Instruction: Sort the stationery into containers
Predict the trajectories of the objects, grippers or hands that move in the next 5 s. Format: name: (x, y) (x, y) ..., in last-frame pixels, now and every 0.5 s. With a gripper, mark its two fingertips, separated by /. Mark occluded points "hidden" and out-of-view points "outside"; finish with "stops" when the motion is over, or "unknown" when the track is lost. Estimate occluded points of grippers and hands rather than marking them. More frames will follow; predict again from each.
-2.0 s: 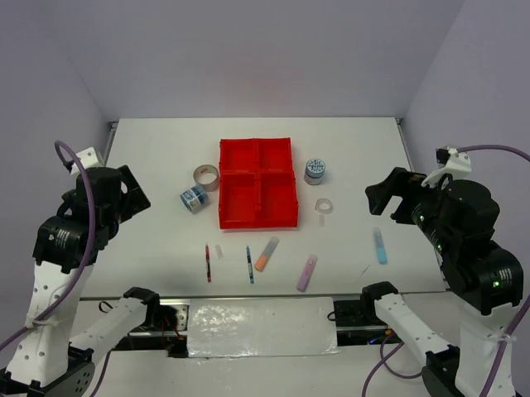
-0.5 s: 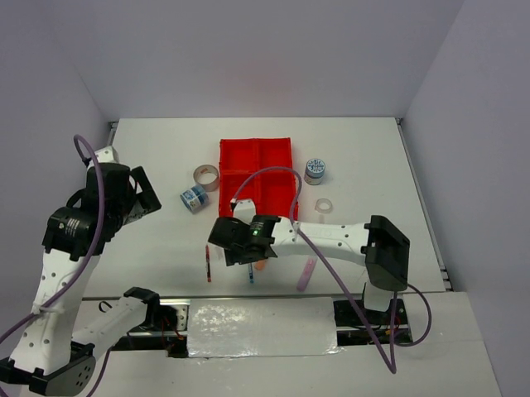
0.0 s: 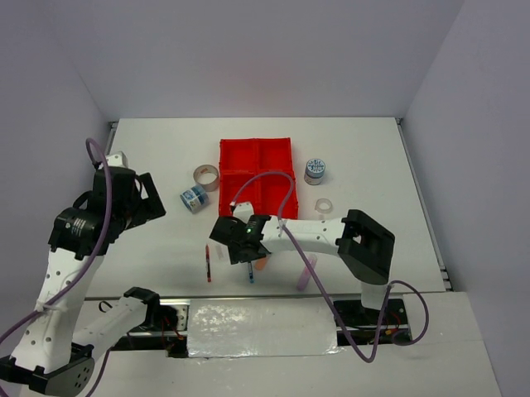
blue pen: (249, 264) (249, 264) (249, 264) (256, 260) (280, 235) (299, 243) (292, 245) (286, 244) (280, 244) (268, 248) (255, 253)
clear pen cap: (219, 251) (219, 251) (219, 251) (219, 251) (219, 251) (219, 251) (219, 251) (219, 251) (219, 251) (227, 232) (237, 210)
robot's left gripper: (126, 216)/(160, 205) (130, 215)/(163, 205) (133, 217)/(167, 208) (145, 218)/(177, 208) (196, 242)/(224, 233) (215, 250)/(235, 246) (214, 248)/(230, 244) (212, 253)/(226, 249) (218, 252)/(222, 251) (228, 231)/(232, 230) (238, 209)/(242, 207)
robot's right gripper: (238, 257)/(254, 254) (241, 259)/(255, 255) (246, 260)/(254, 258) (244, 260)/(244, 260) (278, 226)/(278, 226) (298, 237)/(299, 237) (291, 238)/(291, 238) (284, 236)/(284, 236) (279, 236)/(279, 236) (274, 254)/(274, 254) (252, 251)/(252, 251)

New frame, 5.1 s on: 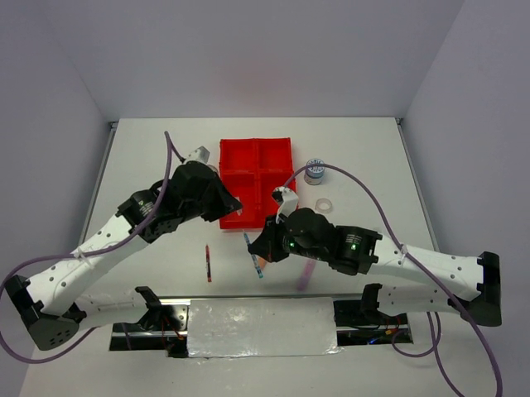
blue pen: (253, 254) (255, 241) (266, 225) (264, 223) (262, 223) (261, 222) (262, 220) (263, 218) (263, 215) (263, 213) (259, 206)
clear pen cap: (238, 206) (244, 197) (252, 180) (255, 178) (258, 180) (258, 181) (256, 180) (256, 180) (257, 182) (257, 183) (255, 177)
robot's left gripper: (237, 206)/(241, 204) (243, 200)/(247, 198) (251, 179)/(254, 178) (255, 173)/(258, 173) (259, 178)/(261, 179) (255, 180)/(257, 180) (255, 179)/(257, 180) (256, 180)/(258, 180) (258, 182)/(260, 183) (258, 182)/(260, 183) (256, 179)/(258, 180)
robot's right gripper: (250, 246)/(250, 246) (251, 236)/(251, 236) (263, 218)/(263, 218) (259, 215)/(259, 215) (258, 215)/(258, 215) (259, 215)/(259, 214) (260, 213)/(261, 213) (261, 209)/(261, 209) (260, 208)/(260, 207) (261, 205)/(261, 205) (257, 198)/(257, 197)

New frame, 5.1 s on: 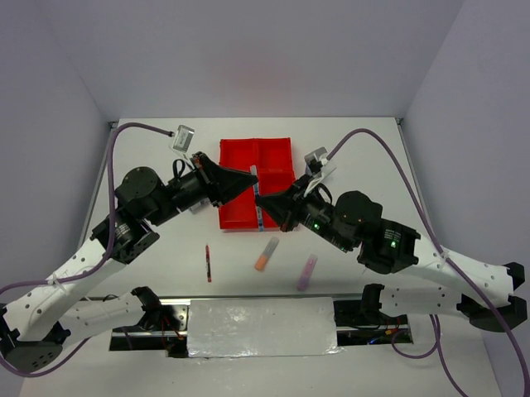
blue pen: (258, 204) (258, 199) (254, 199) (250, 196) (246, 195) (244, 192) stops
clear pen cap: (254, 175) (253, 173) (249, 174) (246, 172) (243, 170) (240, 167) stops
robot's left gripper: (255, 177)/(257, 178) (254, 175)/(256, 177) (250, 175)/(252, 177) (249, 173)/(251, 175) (243, 170)/(247, 173) (239, 173)/(247, 181) (243, 178)/(245, 179) stops
robot's right gripper: (257, 195)/(257, 195) (257, 191)/(257, 191) (252, 193)/(253, 192) (250, 190)/(250, 189) (245, 189)/(245, 188) (242, 185)/(242, 185) (241, 186)/(241, 185) (238, 197)/(245, 188) (235, 207)/(244, 194) (228, 204)/(230, 201) (228, 204)/(230, 201)

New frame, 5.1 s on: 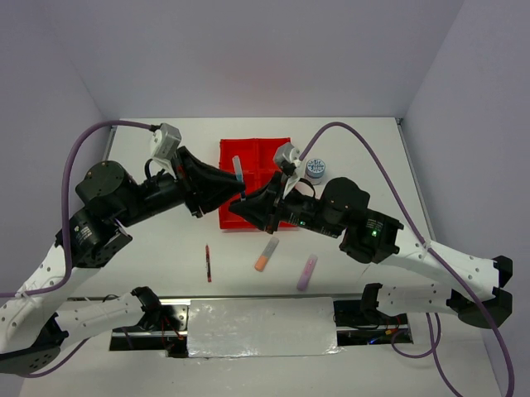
blue pen: (242, 193) (242, 193) (241, 192) (241, 192) (241, 192) (243, 190) (244, 186) (243, 182) (246, 172) (252, 162) (250, 165)
clear pen cap: (237, 167) (238, 167) (237, 167) (236, 166) (237, 166) hidden hidden (232, 156) (241, 146) (254, 134) (252, 137)
robot's left gripper: (241, 177)/(245, 184) (235, 171)/(246, 189) (226, 147)/(242, 171) (241, 148)/(250, 159) (247, 156)/(251, 161) (247, 154)/(250, 159) (247, 160)/(250, 165) (250, 160)/(253, 164) (250, 153)/(253, 158) (237, 157)/(247, 171) (244, 159)/(251, 173)
robot's right gripper: (228, 204)/(230, 201) (228, 204)/(230, 201) (226, 204)/(228, 201) (226, 204)/(228, 201) (229, 205)/(231, 202) (230, 196)/(232, 193) (237, 200)/(239, 197) (233, 191)/(235, 188) (231, 190)/(232, 187) (234, 169)/(236, 165) (231, 172)/(232, 168)

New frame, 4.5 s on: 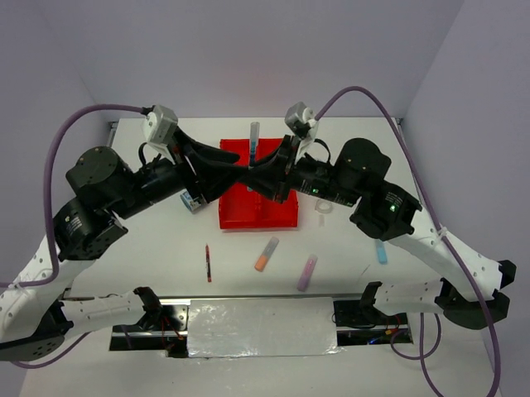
blue pen: (252, 162) (250, 164) (247, 167) (238, 173) (236, 176) (235, 176) (236, 176) (235, 175) (236, 175) (237, 174) (244, 174)
clear pen cap: (254, 134) (252, 137) (249, 140) (237, 146) hidden hidden (234, 150) (233, 149) (234, 149) (236, 148) (243, 149)
robot's left gripper: (239, 156)/(249, 169) (243, 160)/(250, 175) (252, 156)/(257, 166) (238, 135)/(252, 154) (242, 135)/(247, 140) (241, 136)/(248, 142) (245, 145)/(248, 148) (244, 143)/(247, 146) (246, 144)/(249, 147) (245, 145)/(248, 149) (226, 132)/(251, 154)
robot's right gripper: (233, 173)/(235, 169) (232, 170)/(233, 167) (228, 180)/(229, 176) (221, 188)/(223, 185) (221, 191)/(223, 188) (222, 190)/(223, 187) (223, 189)/(224, 186) (221, 187)/(223, 185) (220, 189)/(223, 184) (219, 192)/(226, 180) (224, 187)/(225, 185)

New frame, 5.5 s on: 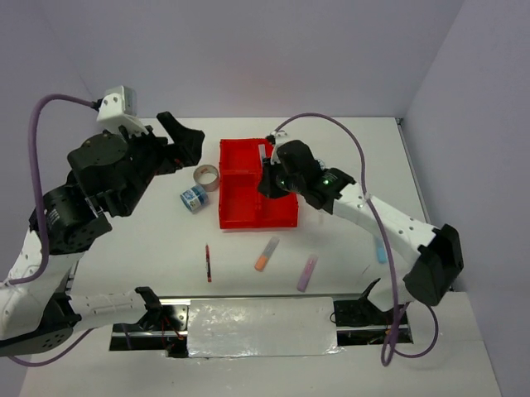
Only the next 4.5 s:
blue pen: (266, 175) (272, 186) (271, 194) (267, 198) (264, 202) stops
clear pen cap: (263, 153) hidden hidden hidden (263, 190) stops
red pen: (208, 263) (208, 263) (208, 263) (208, 263) (208, 263) (208, 263) (209, 262) (212, 255) (218, 241) (229, 234)
robot's left gripper: (167, 138)/(202, 131) (174, 168)/(209, 164) (175, 179)/(209, 177) (174, 184)/(208, 182) (178, 204)/(211, 202) (191, 260)/(220, 256) (199, 269)/(217, 266) (210, 266)/(213, 265) (219, 244)/(222, 243) (230, 241)/(232, 241)
robot's right gripper: (259, 188)/(262, 187) (273, 201)/(275, 201) (270, 202)/(275, 203) (268, 202)/(278, 203) (285, 160)/(305, 163) (311, 191)/(333, 195) (308, 194)/(329, 196) (312, 196)/(332, 197) (319, 211)/(331, 214) (318, 217)/(329, 219)

